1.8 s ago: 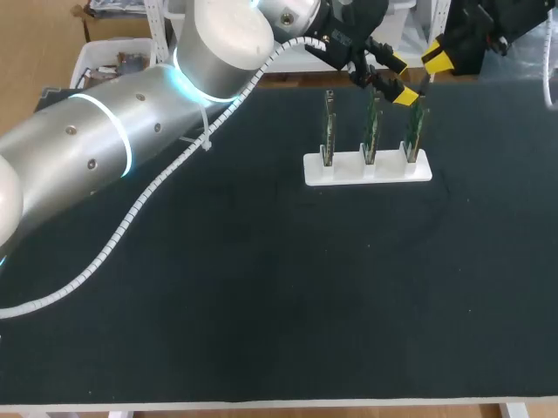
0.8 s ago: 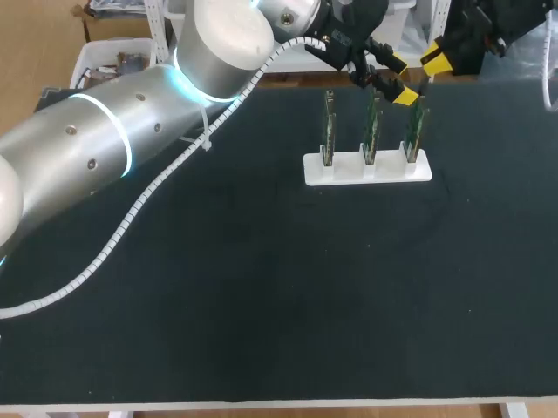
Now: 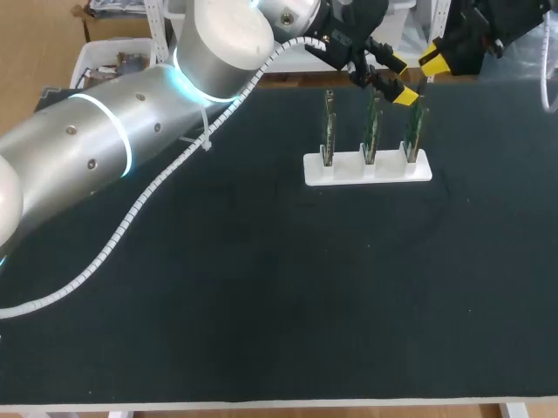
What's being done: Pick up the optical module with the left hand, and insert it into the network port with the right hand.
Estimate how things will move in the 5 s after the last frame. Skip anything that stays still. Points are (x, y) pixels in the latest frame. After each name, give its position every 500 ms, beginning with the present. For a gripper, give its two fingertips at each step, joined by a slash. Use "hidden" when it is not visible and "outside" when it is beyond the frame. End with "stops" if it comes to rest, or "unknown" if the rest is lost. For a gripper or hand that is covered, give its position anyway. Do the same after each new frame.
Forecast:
robot's right gripper: (422, 70)/(419, 65) (422, 69)/(420, 65) (422, 70)/(420, 66) (422, 72)/(419, 67) (423, 74)/(420, 70) (422, 76)/(419, 71) (423, 78)/(420, 73) (424, 80)/(421, 76) (424, 82)/(421, 77) (431, 90)/(418, 70) (436, 82)/(423, 60)

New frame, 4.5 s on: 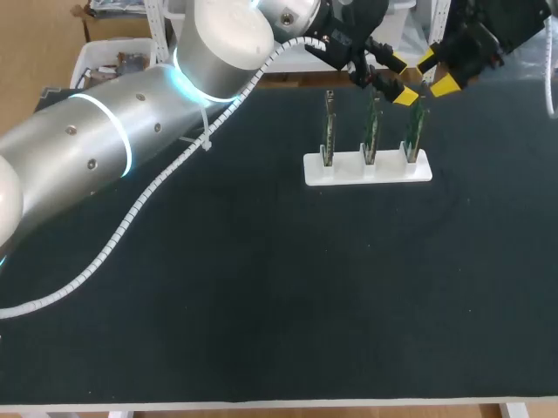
robot's right gripper: (431, 90)/(418, 70) (436, 82)/(423, 60) (430, 74)/(428, 71) (423, 73)/(423, 73) (422, 75)/(422, 75) (420, 75)/(420, 75) (419, 76)/(419, 76) (418, 79)/(418, 78) (419, 82)/(419, 82) (419, 81)/(419, 81) (425, 64)/(425, 64)

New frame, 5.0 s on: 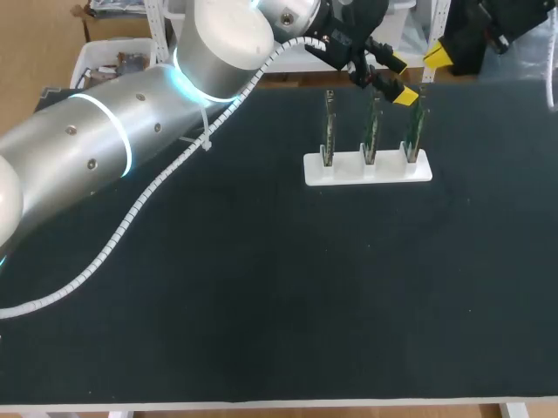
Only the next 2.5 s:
robot's left gripper: (403, 70)/(412, 99) (403, 70)/(412, 99) (403, 70)/(412, 99) (400, 64)/(408, 93) (375, 46)/(385, 76) (350, 38)/(361, 69)
robot's right gripper: (425, 64)/(425, 64) (454, 56)/(454, 56) (466, 58)/(466, 57) (466, 56)/(466, 56) (468, 50)/(468, 49) (470, 41)/(470, 41)

